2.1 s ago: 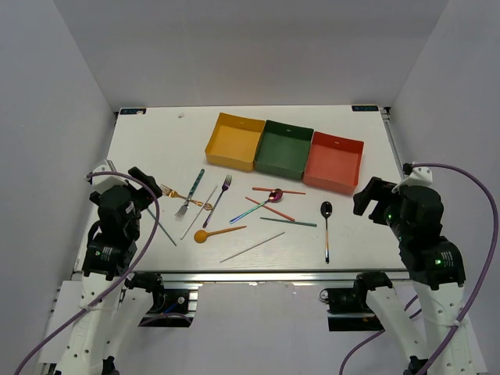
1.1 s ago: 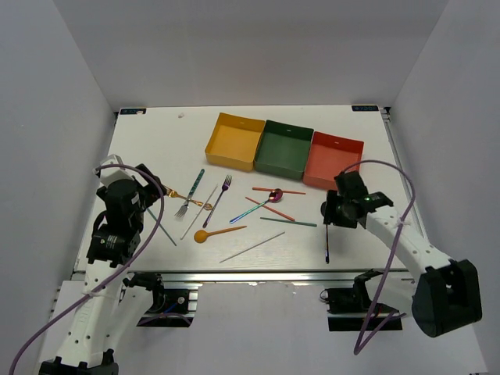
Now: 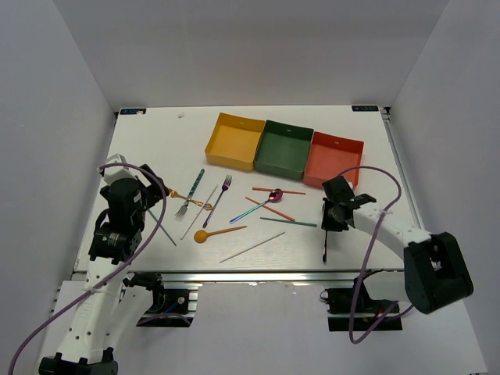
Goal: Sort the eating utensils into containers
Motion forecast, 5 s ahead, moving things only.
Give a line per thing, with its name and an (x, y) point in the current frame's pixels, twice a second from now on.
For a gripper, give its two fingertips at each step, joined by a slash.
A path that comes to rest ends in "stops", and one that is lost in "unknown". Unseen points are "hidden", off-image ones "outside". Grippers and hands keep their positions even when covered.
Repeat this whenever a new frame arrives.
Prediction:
black spoon: (326, 227) (325, 177) (326, 148) (338, 156) (334, 162) hidden (334, 162) stops
iridescent spoon: (260, 204) (260, 204) (260, 204) (260, 204) (260, 204) (260, 204) (260, 204) (260, 204) (259, 204) (257, 204) (267, 177)
robot's left gripper: (135, 192)/(160, 179) (135, 192)/(160, 179) (135, 192)/(160, 179) (137, 192)/(162, 180) (137, 192)/(162, 180) (147, 190)/(172, 180) (234, 188)/(254, 194) (249, 198)/(262, 206) (255, 204)/(260, 208) (258, 206)/(258, 206) (261, 182)/(261, 182)
robot's right gripper: (327, 228)/(327, 228) (323, 171)/(323, 171) (326, 144)/(326, 144) (337, 155)/(337, 154) (325, 148)/(347, 141) (288, 157)/(313, 156) (320, 173)/(347, 177) (319, 190)/(346, 191) (317, 190)/(343, 190) (317, 190)/(343, 189) (318, 186)/(342, 190)

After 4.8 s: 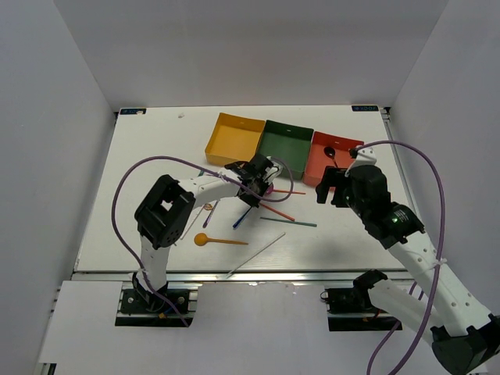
iridescent spoon: (255, 203) (279, 150) (298, 136) (300, 138) (315, 138) (337, 144) (336, 157) (329, 160) (324, 161) stops
robot's left gripper: (255, 204)/(255, 204) (275, 152)/(275, 152) (302, 138)/(302, 138) (302, 142)/(302, 142) (275, 140)/(298, 135) (181, 151)/(212, 147) (184, 179)/(213, 180) (191, 176)/(220, 178) (190, 191)/(217, 188) (115, 197)/(136, 178) (118, 205)/(140, 188)
robot's right gripper: (317, 187)/(343, 188) (329, 177)/(354, 184) (292, 176)/(311, 173) (292, 161)/(295, 160) (306, 157)/(306, 157) (341, 162)/(341, 162) (339, 160)/(341, 159) (331, 146)/(356, 142) (301, 175)/(323, 170) (226, 237)/(234, 216) (210, 242)/(213, 229)

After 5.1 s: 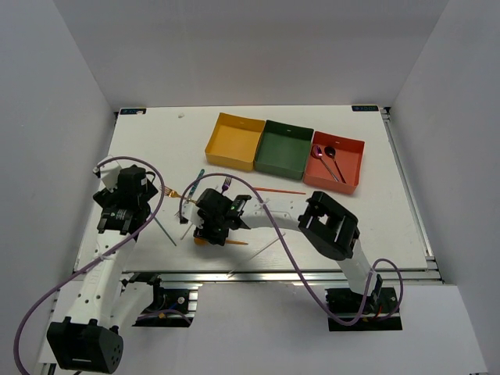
orange spoon: (216, 241) (220, 243) (244, 194) (320, 160) (332, 162) stops
purple fork: (219, 199) (219, 199) (219, 199) (219, 199) (219, 199) (219, 199) (219, 199) (219, 199) (219, 199) (223, 200) (235, 196)
robot's left gripper: (118, 205)/(141, 187) (120, 202)/(143, 185) (121, 200)/(145, 183) (130, 196)/(153, 181) (137, 194)/(161, 181) (155, 195)/(180, 186) (217, 185)/(230, 187) (219, 189)/(232, 192) (218, 195)/(229, 197) (225, 197)/(225, 197) (234, 197)/(234, 197)
robot's right gripper: (211, 243)/(213, 232) (212, 240)/(212, 240) (239, 197)/(239, 197) (321, 154)/(321, 154) (326, 154)/(340, 147) (300, 146)/(324, 139) (297, 180)/(319, 176) (296, 186)/(316, 180) (295, 187)/(314, 180) (295, 187)/(314, 180) (300, 184)/(321, 177)

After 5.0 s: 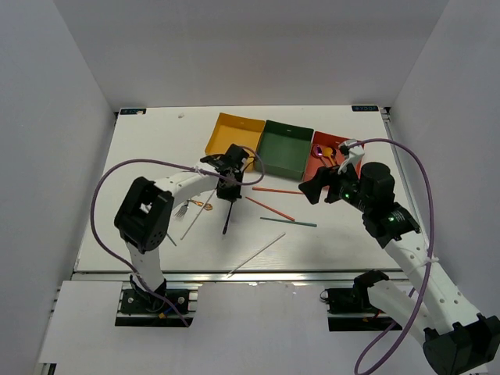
purple fork: (231, 203) (270, 131) (287, 133) (280, 152) stops
silver fork with teal handle: (190, 195) (190, 195) hidden hidden (190, 195) (190, 195) (190, 195) (190, 195) (191, 193) (192, 178) (229, 169)
robot's left gripper: (233, 199)/(233, 199) (270, 125)/(270, 125) (289, 127)/(289, 127) (270, 133)/(290, 124) (156, 143)/(182, 128) (151, 189)/(172, 172) (183, 184)/(205, 181) (188, 182)/(202, 183) (193, 186)/(197, 186) (190, 183)/(193, 183) (228, 150)/(231, 150)
robot's right gripper: (300, 184)/(320, 178) (311, 173)/(335, 170) (319, 169)/(344, 167) (319, 171)/(344, 168) (297, 181)/(317, 175) (291, 189)/(312, 185) (290, 193)/(311, 188) (290, 194)/(310, 187) (290, 194)/(310, 187) (289, 194)/(309, 187) (267, 187)/(282, 179)

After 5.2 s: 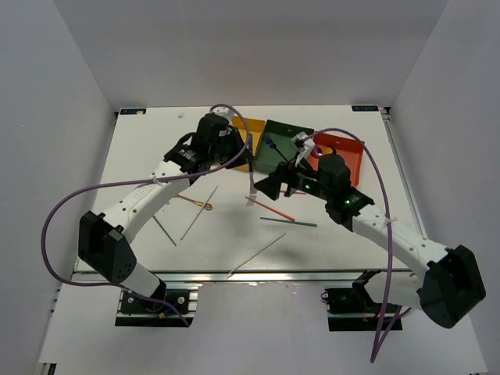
silver fork with teal handle: (252, 170) (253, 176) (256, 170) (269, 150) (287, 136) (282, 153) stops
ornate gold fork: (185, 198) (185, 198) (185, 198) (185, 198) (185, 198) (185, 198) (185, 198) (185, 197) (185, 196) (182, 193) (176, 178)
robot's left gripper: (250, 158)/(252, 157) (253, 165)/(255, 164) (254, 159)/(256, 158) (209, 137)/(234, 124) (182, 158)/(209, 149) (179, 168)/(204, 159) (178, 187)/(195, 175) (176, 207)/(188, 196) (181, 198)/(184, 194) (179, 192)/(179, 192) (167, 175)/(167, 175)
robot's right gripper: (255, 183)/(269, 174) (242, 175)/(254, 168) (249, 173)/(252, 172) (269, 150)/(270, 149) (289, 139)/(291, 139) (280, 138)/(299, 126) (283, 154)/(306, 148) (278, 179)/(299, 173) (276, 179)/(298, 172) stops

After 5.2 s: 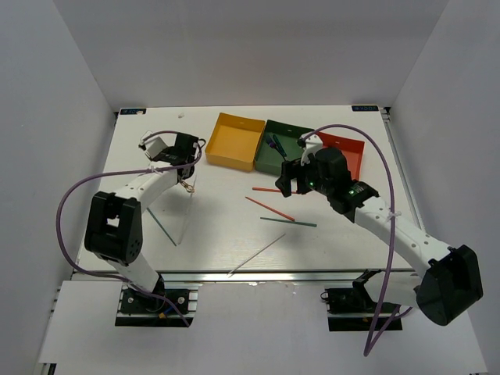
ornate gold fork: (174, 173) (181, 144) (219, 156) (229, 158) (244, 150) (276, 129) (292, 139) hidden hidden (285, 150) (285, 150)
white chopstick: (187, 210) (191, 220) stops
robot's left gripper: (165, 169)/(165, 169) (175, 141)/(175, 141) (222, 156)/(222, 156) (229, 157)/(229, 157) (221, 162)/(239, 151) (177, 163)/(203, 153) (173, 198)/(199, 195) (175, 197)/(202, 194) (157, 199)/(183, 193) (160, 199)/(186, 195) (161, 199)/(188, 195)
robot's right gripper: (276, 182)/(297, 174) (273, 182)/(293, 173) (248, 168)/(264, 159) (233, 175)/(246, 170) (231, 175)/(231, 175) (280, 141)/(280, 141) (292, 146)/(299, 142) (282, 145)/(304, 136) (262, 202)/(273, 191) (264, 212)/(269, 205) (263, 204)/(263, 204)

